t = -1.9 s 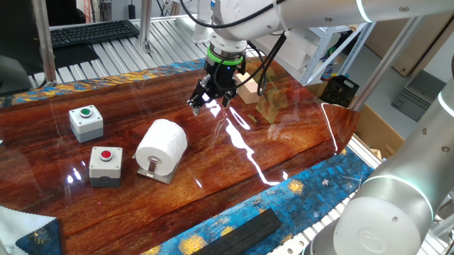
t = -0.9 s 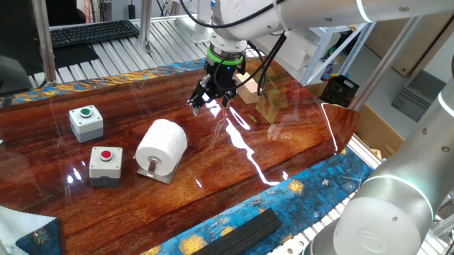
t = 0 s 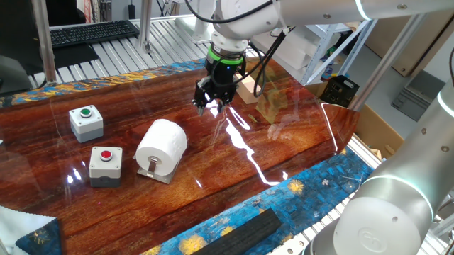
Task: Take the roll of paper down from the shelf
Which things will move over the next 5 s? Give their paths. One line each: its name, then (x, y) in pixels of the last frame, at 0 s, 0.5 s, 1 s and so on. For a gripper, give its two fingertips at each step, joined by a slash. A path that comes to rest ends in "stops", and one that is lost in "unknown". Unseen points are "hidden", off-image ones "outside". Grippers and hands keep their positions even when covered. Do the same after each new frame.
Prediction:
gripper: (199, 114)/(219, 112) (206, 114)/(211, 114) (206, 115)/(206, 115) (200, 119)/(200, 119) (190, 125)/(190, 125) (178, 132)/(182, 134) (171, 132)/(179, 136) (162, 130)/(176, 137) (154, 123)/(182, 138) stops

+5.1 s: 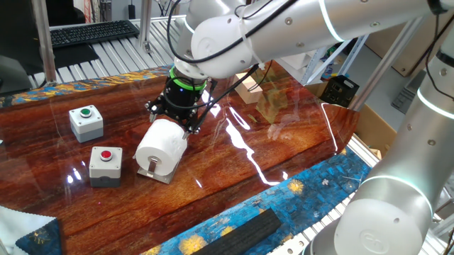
gripper: (152, 121)/(182, 137) (152, 122)/(183, 137) (152, 122)/(182, 138) (152, 122)/(182, 137) (152, 124)/(184, 135) (152, 126)/(181, 135) (152, 127)/(178, 136) (149, 127)/(182, 136) (147, 129)/(178, 140) (145, 134)/(177, 144) (145, 136)/(176, 144)

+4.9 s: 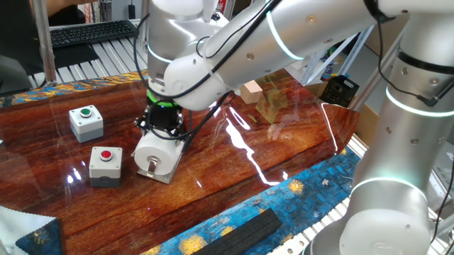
white toilet paper roll: (160, 147) (160, 147) (161, 144) (162, 140) (163, 133) (161, 124) (162, 114) (165, 106) (170, 101) (176, 98) (184, 103)
gripper: (145, 135)/(176, 145) (146, 137)/(175, 143) (150, 133)/(178, 140) (151, 130)/(178, 137) (152, 123)/(178, 130) (151, 114)/(177, 121) (152, 104)/(177, 110) (154, 96)/(179, 101) (158, 90)/(182, 93) (164, 91)/(187, 90) (172, 96)/(194, 92)

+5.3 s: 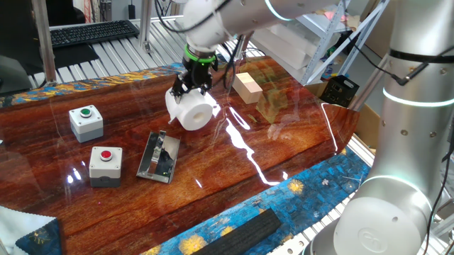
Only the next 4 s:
white toilet paper roll: (189, 108) (188, 110) (187, 110) (188, 110) (188, 110) (187, 110) (193, 114) (199, 118) (204, 124)
gripper: (178, 102)/(200, 97) (176, 105)/(198, 100) (176, 105)/(198, 100) (176, 105)/(198, 100) (176, 105)/(197, 101) (176, 105)/(198, 101) (184, 109)/(206, 105) (190, 114)/(212, 109) (193, 119)/(214, 114)

